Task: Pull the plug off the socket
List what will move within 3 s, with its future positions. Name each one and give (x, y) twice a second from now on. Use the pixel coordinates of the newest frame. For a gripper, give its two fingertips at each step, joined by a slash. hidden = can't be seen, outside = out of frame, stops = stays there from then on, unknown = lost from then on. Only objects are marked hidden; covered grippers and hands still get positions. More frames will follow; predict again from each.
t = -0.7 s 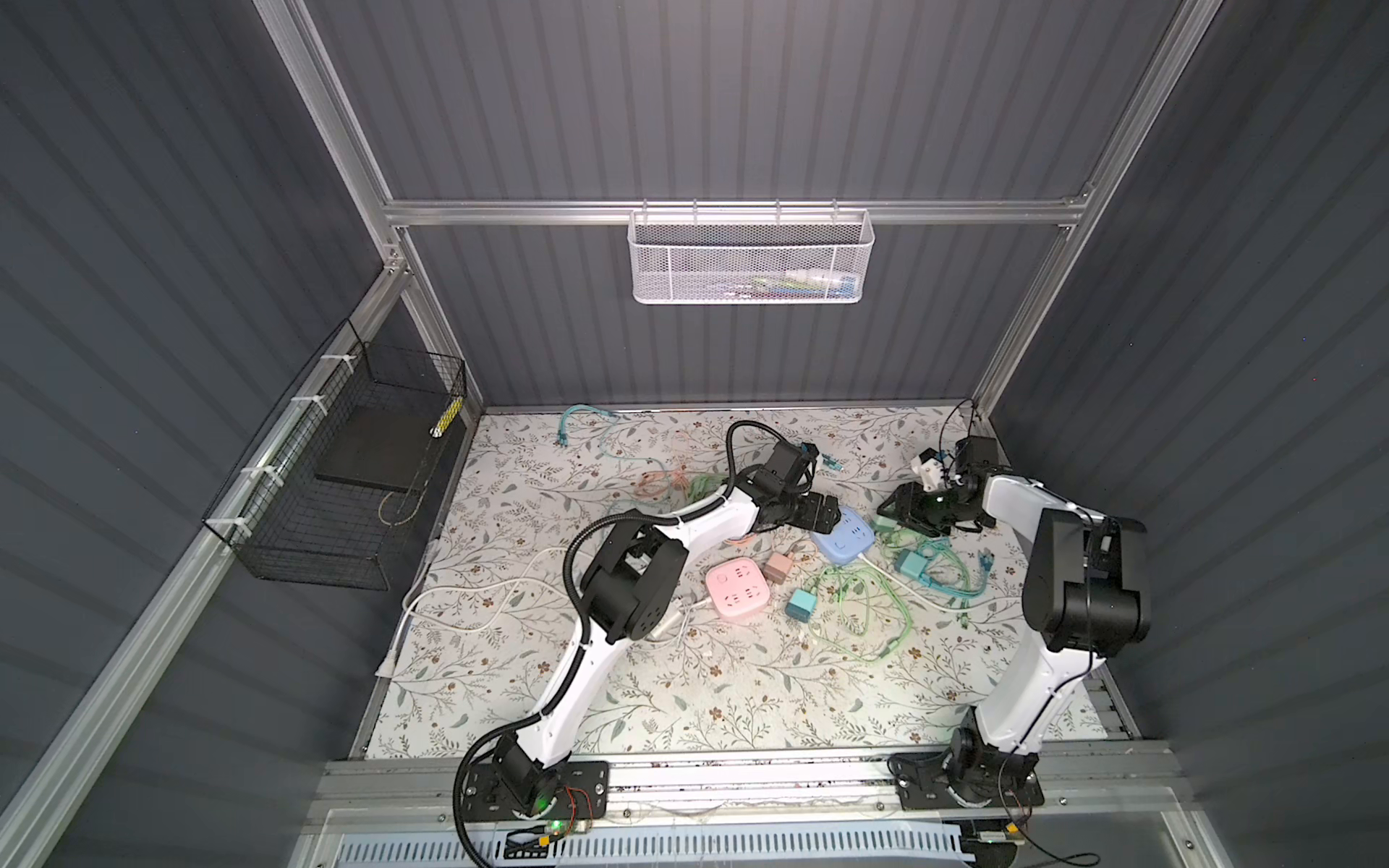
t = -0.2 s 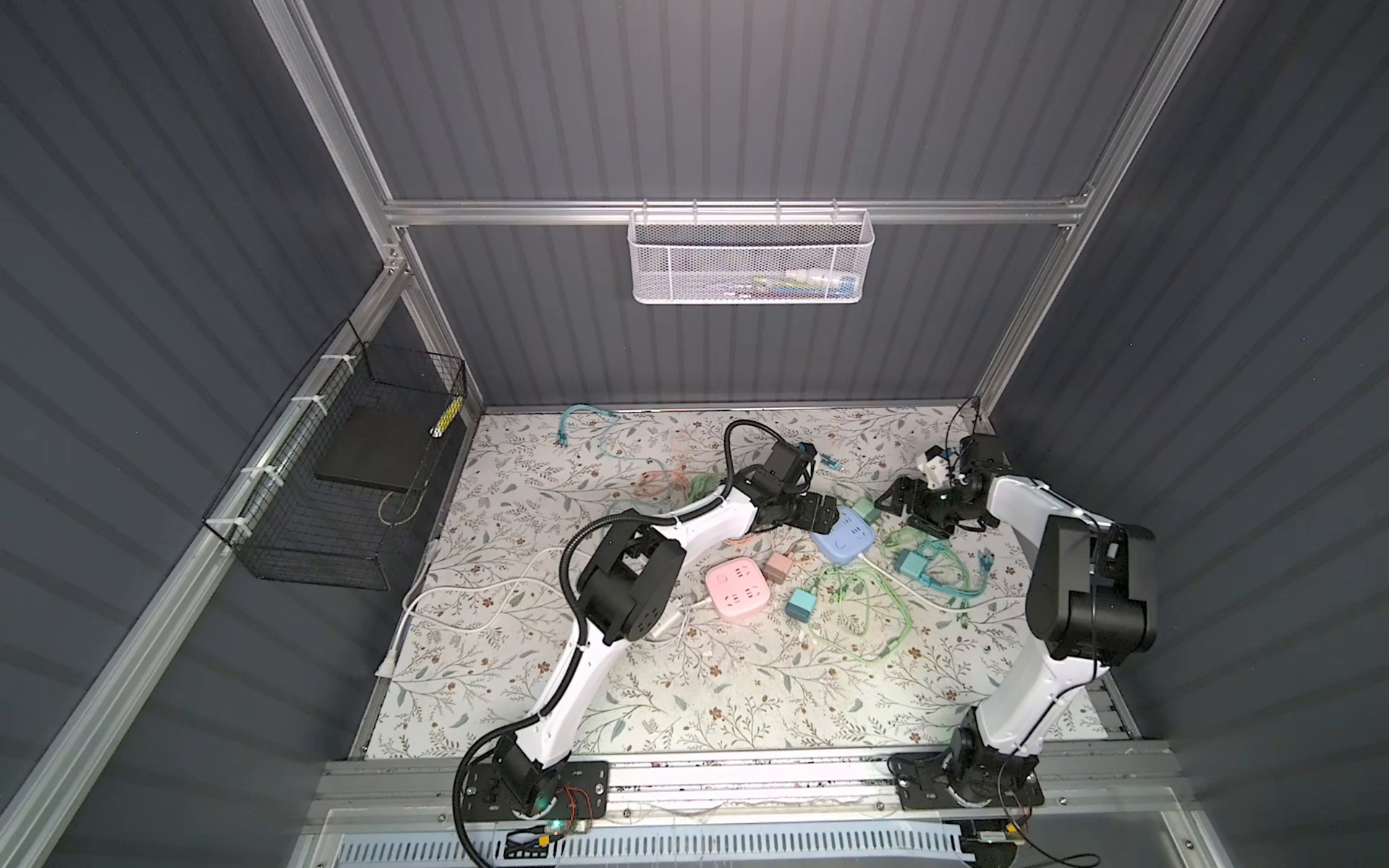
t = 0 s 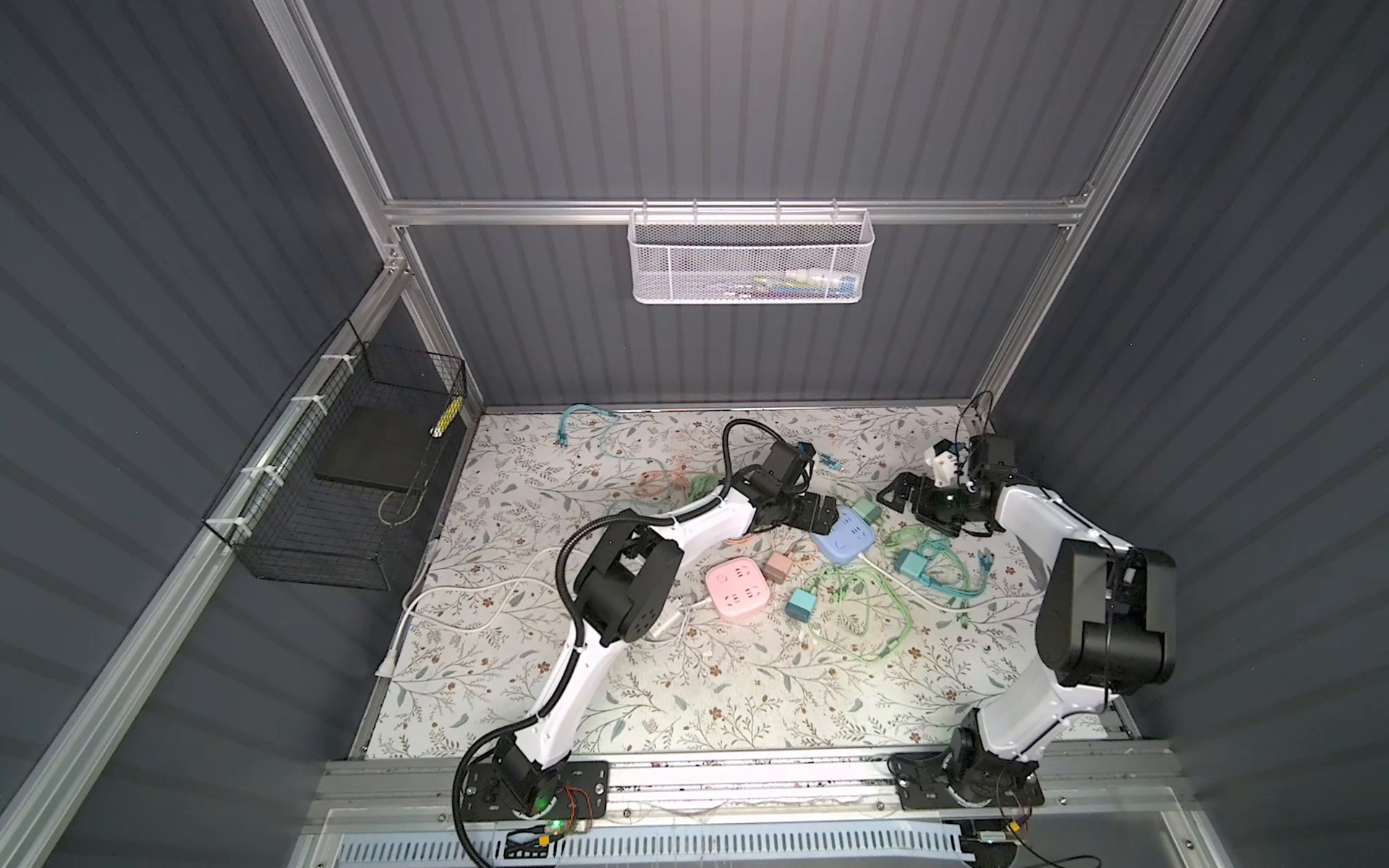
left gripper: (831, 527)/(838, 512) (815, 526)/(823, 502) (772, 540)/(781, 512) (684, 545)/(689, 524) (597, 552)/(601, 535) stops
right gripper: (879, 499)/(901, 475) (899, 525)/(902, 498) (905, 544)/(906, 514) stops

